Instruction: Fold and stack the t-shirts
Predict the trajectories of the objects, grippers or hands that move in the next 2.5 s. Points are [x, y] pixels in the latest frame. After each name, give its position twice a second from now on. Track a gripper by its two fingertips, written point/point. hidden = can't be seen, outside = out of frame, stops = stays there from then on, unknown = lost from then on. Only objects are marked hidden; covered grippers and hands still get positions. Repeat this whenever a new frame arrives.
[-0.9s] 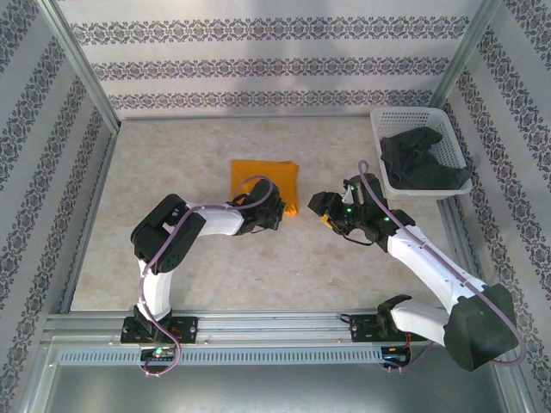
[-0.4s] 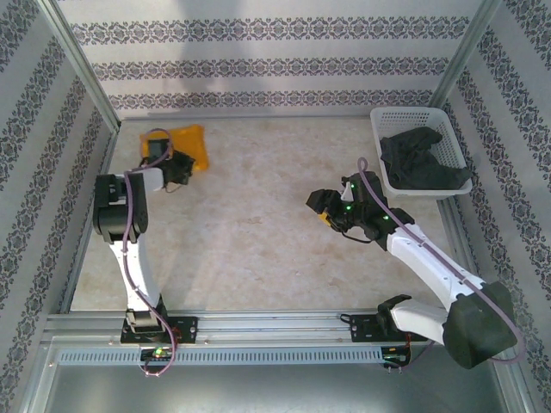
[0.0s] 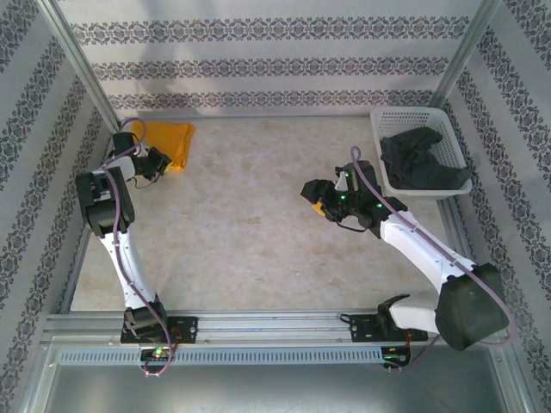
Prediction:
robot's left gripper: [172, 162]/[172, 161] [161, 166]/[175, 144] [141, 204]/[169, 186] [151, 208]/[180, 202] [154, 202]/[183, 198] [157, 190]/[186, 187]
robot's right gripper: [301, 191]/[312, 202] [298, 166]/[314, 180] [348, 164]/[376, 176] [366, 205]/[398, 208] [362, 190]/[391, 193] [360, 187]/[390, 189]

